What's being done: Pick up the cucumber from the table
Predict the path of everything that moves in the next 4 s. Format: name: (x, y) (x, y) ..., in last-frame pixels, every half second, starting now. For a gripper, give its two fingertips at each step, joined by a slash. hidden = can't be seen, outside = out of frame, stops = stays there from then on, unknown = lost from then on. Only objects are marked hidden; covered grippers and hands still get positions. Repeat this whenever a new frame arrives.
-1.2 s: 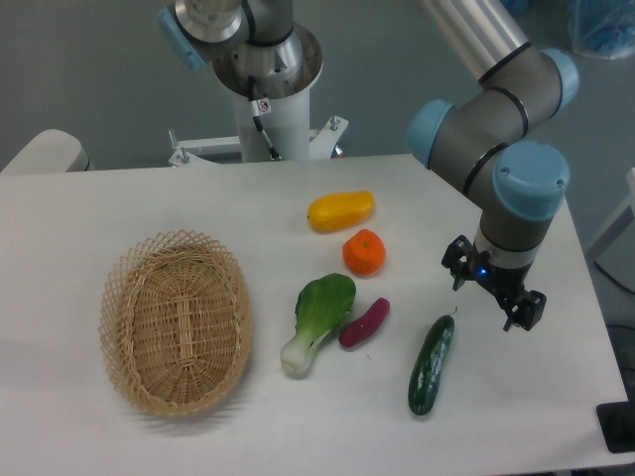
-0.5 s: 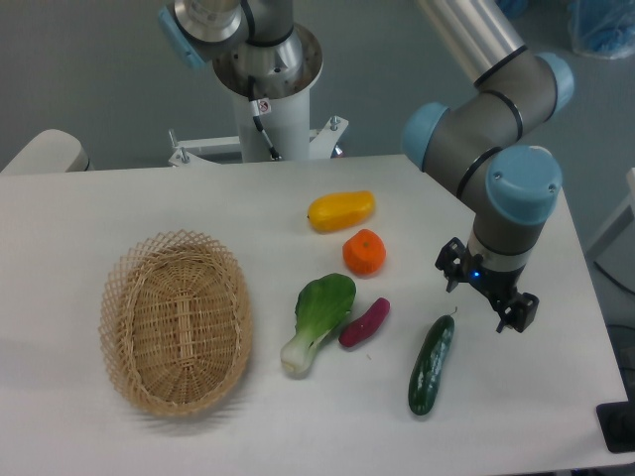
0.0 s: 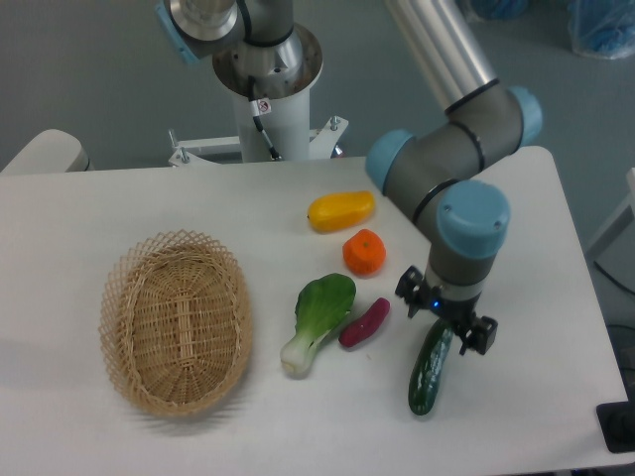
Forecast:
dark green cucumber: (432, 364) (432, 364) (432, 364) (432, 364) (432, 364) (432, 364) (435, 361) (452, 348) (470, 335)
gripper: (460, 345)/(413, 311) (467, 382)/(416, 355) (457, 392)/(404, 369) (461, 397)/(409, 375) (452, 392)/(400, 372) (445, 391)/(401, 375) (436, 391)/(413, 383) (451, 390)/(431, 383) (475, 361)/(454, 353)

